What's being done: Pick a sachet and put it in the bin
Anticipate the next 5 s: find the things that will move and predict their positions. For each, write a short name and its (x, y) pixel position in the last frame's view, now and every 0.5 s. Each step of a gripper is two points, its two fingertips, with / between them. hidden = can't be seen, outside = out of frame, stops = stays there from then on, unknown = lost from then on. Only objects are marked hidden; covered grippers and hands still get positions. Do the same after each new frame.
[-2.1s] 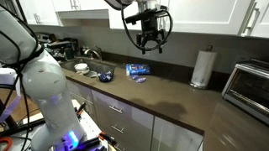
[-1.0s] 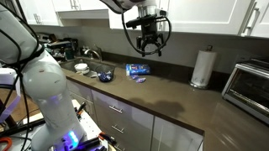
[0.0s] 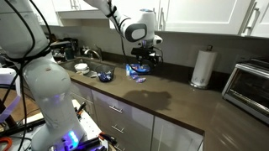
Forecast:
gripper: (153, 68)/(142, 66) (151, 68)/(141, 66) (151, 72)/(141, 70) (149, 75)/(140, 74) (148, 78)/(139, 77) (150, 78)/(141, 77) (149, 76)/(140, 75) (148, 76)/(139, 74) (148, 76)/(139, 75) (147, 74)/(138, 73) (146, 81)/(138, 80)

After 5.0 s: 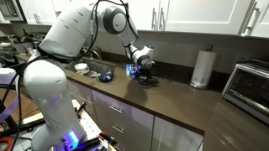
purple sachet: (141, 80) (142, 80) (146, 81) (148, 77) (141, 77) (133, 78) (125, 77) (119, 73) (115, 69) (110, 68) (106, 69)
gripper: (146, 81)/(138, 80) (146, 80)/(141, 80) (146, 81)/(145, 81) (149, 77)/(148, 77) (144, 77)/(143, 77) (134, 79)/(133, 79) (126, 77)/(125, 77) (120, 73)/(119, 73) (117, 69)/(115, 69) (110, 69)/(109, 69) (106, 69)/(105, 69)

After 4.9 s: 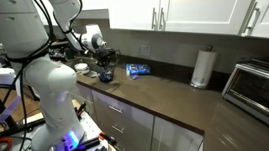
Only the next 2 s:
purple sachet: (106, 69) (105, 68) (103, 68) (106, 76) (106, 76)
gripper: (106, 69)/(105, 69) (105, 68)/(104, 69) (104, 64)/(103, 65) (109, 60)/(105, 61) (114, 58)/(106, 61)

